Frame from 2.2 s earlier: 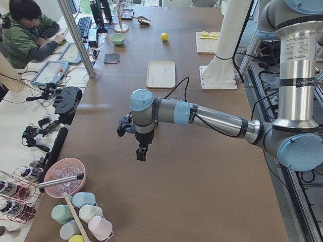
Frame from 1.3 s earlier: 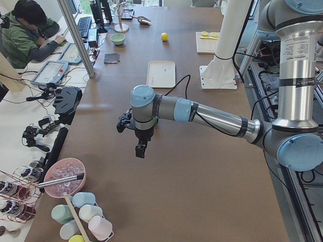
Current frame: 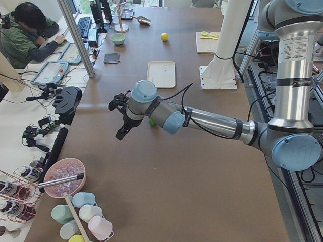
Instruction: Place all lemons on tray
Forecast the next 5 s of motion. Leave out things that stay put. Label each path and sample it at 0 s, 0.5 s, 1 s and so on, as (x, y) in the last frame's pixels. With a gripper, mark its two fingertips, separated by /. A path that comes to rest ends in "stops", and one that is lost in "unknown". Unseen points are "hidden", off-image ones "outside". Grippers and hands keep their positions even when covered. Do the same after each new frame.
robot's left gripper: (120, 138)/(132, 125) (124, 133)/(137, 122) (132, 125)/(144, 118) (140, 122)/(153, 117) (146, 124)/(158, 119) (147, 124)/(157, 120) (147, 113)/(153, 110) (154, 88)/(158, 84) (159, 81)/(162, 76) (154, 80)/(161, 72) (136, 90)/(144, 81)
robot's right gripper: outside (162, 1)/outside (160, 11)/(157, 6) (160, 12)/(157, 8) (160, 12)/(157, 8) (160, 12)/(157, 8) (160, 12)/(157, 8) (160, 12)/(157, 8) (160, 12)/(157, 8) (160, 12)/(157, 8) (160, 16)/(156, 12)

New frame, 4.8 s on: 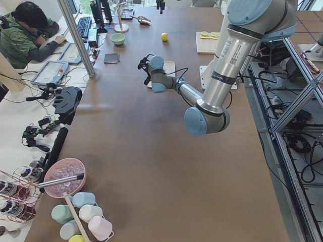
yellow lemon: (164, 37) (164, 37) (164, 37) (164, 37) (164, 36) (163, 37) (163, 39) (163, 50) (162, 59) (162, 63) (161, 66)
robot's left gripper: (146, 84)/(153, 75) (126, 103)/(136, 94) (115, 125)/(128, 118) (114, 126)/(128, 120) (114, 126)/(128, 120) (115, 126)/(128, 120) (115, 126)/(128, 120) (115, 126)/(128, 120) (115, 126)/(128, 120) (115, 127)/(128, 120) (116, 130)/(129, 123)
robot's right gripper: (160, 14)/(157, 9) (159, 20)/(154, 15) (162, 27)/(155, 22) (166, 33)/(158, 30) (165, 36)/(158, 33) (166, 38)/(159, 34) (164, 40)/(159, 37) (161, 49)/(159, 46) (160, 63)/(160, 59) (157, 64)/(157, 59) (150, 52)/(150, 48)

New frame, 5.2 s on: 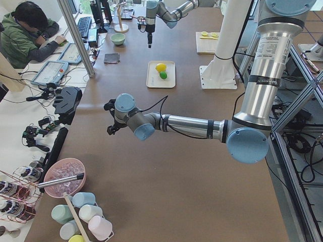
robot's left gripper: (114, 133)/(127, 125) (106, 150)/(121, 139) (123, 191)/(136, 175) (138, 209)/(150, 191) (135, 193)/(143, 174) (140, 180)/(147, 161) (139, 179)/(147, 160) (139, 178)/(147, 159) (137, 174)/(145, 156) stops
robot's right gripper: (148, 47)/(148, 43) (147, 30)/(145, 26) (153, 12)/(151, 8) (159, 6)/(158, 2) (163, 7)/(162, 3) (164, 8)/(164, 4) (164, 6)/(165, 2) (166, 1)/outside (166, 1)/outside (167, 2)/outside (168, 3)/outside

